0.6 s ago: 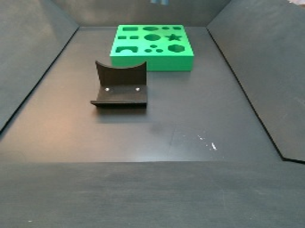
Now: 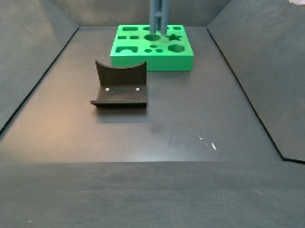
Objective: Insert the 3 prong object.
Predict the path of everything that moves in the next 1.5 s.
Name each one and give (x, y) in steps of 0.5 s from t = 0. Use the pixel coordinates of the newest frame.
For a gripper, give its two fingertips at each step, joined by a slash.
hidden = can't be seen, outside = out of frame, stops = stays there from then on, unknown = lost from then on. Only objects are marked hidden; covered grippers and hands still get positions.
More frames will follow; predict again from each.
blue-grey three-prong object: (160, 7) (157, 16) (156, 22) (152, 30)
robot gripper: outside outside (142, 10)/(168, 8) (139, 22)/(165, 20)

